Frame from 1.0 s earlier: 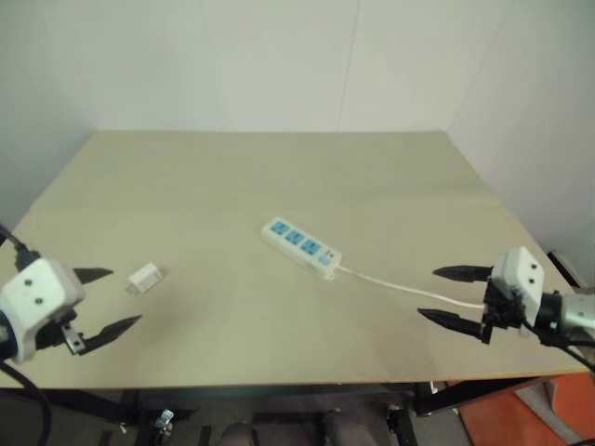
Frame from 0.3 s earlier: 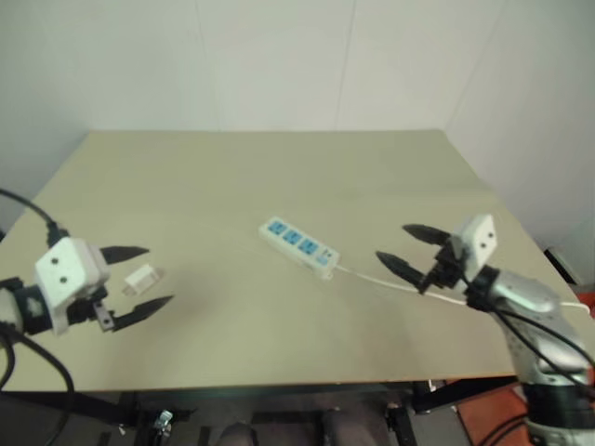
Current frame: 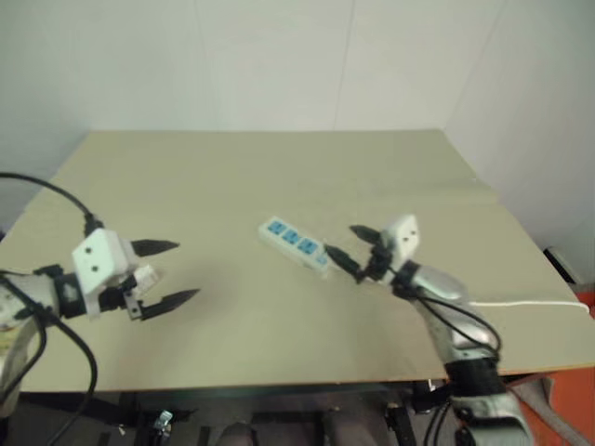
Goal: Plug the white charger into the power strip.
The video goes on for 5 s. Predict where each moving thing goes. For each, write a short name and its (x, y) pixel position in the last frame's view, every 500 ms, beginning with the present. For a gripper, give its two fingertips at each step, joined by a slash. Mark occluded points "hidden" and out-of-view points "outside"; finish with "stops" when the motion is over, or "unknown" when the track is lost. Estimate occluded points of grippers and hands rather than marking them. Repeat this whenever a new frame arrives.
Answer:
white power strip with blue sockets: (298, 246) (298, 246) (298, 246) (281, 271) (259, 303) (250, 307) (248, 305) (250, 303) (251, 303) (252, 303) (254, 313)
white USB charger: (142, 279) (142, 279) (142, 279) (137, 281) (131, 283) (125, 286) (123, 288) (134, 278) (162, 252) (191, 226) (270, 239)
left gripper: (180, 244)/(200, 290) (188, 244)/(205, 290) (185, 249)/(204, 294) (153, 244)/(175, 284) (114, 237)/(139, 272) (118, 243)/(141, 269) (129, 260)/(147, 284) (145, 260)/(159, 283) (174, 235)/(186, 251) (203, 210)/(212, 219) (284, 221)/(285, 238)
right gripper: (349, 227)/(324, 244) (329, 241)/(307, 260) (328, 244)/(304, 266) (313, 264)/(294, 291) (293, 286)/(282, 321) (285, 290)/(274, 326) (283, 290)/(272, 326) (285, 290)/(273, 325) (286, 290)/(273, 325) (287, 291)/(274, 325) (287, 296)/(279, 334)

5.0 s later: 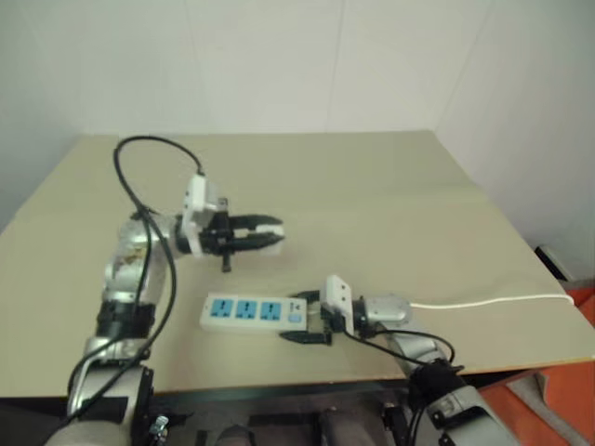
white USB charger: (270, 239) (271, 269) (278, 290) (274, 303) (275, 309) (271, 312) (266, 314) (265, 315) (267, 316) (268, 316) (274, 314)
left gripper: (284, 221)/(285, 238) (287, 253)/(287, 269) (293, 273)/(294, 289) (289, 288)/(291, 304) (290, 295)/(291, 312) (286, 299)/(286, 315) (280, 301)/(280, 316) (279, 302)/(279, 318) (278, 299)/(279, 322) (271, 291)/(273, 331) (237, 271)/(242, 313)
right gripper: (287, 296)/(279, 334) (283, 298)/(276, 337) (286, 298)/(277, 337) (287, 298)/(279, 337) (287, 298)/(279, 337) (285, 299)/(278, 337) (283, 299)/(278, 337) (283, 300)/(277, 339) (284, 300)/(278, 339) (284, 299)/(279, 340) (324, 296)/(319, 339)

